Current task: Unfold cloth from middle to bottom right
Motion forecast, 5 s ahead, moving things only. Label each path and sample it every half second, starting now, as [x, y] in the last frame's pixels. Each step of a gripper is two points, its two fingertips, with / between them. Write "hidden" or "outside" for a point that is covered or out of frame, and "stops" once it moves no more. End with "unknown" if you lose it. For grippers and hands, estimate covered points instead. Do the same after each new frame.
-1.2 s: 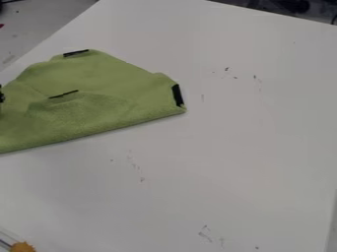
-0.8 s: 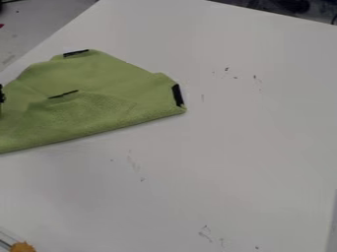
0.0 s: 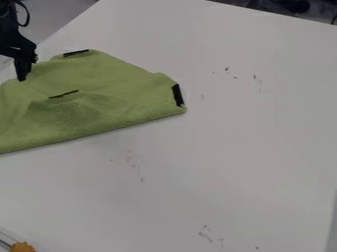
black robot gripper: [0, 75]/[22, 80] [17, 93]/[52, 100] [31, 93]/[66, 100] [44, 92]/[77, 100] [53, 93]/[79, 102] [62, 94]/[77, 100] [65, 95]/[75, 99] [56, 96]/[77, 103] [43, 99]/[76, 108] [34, 99]/[67, 108] [42, 100]/[58, 106]

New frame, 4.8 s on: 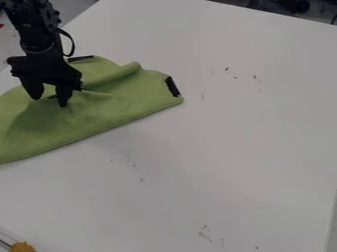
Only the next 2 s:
green cloth: [75, 103] [75, 104] [74, 104] [72, 110] [71, 115]
black robot gripper: [36, 99]/[63, 107] [44, 101]/[57, 107] [47, 103]/[55, 108] [54, 149]/[63, 153] [59, 169]/[68, 173]

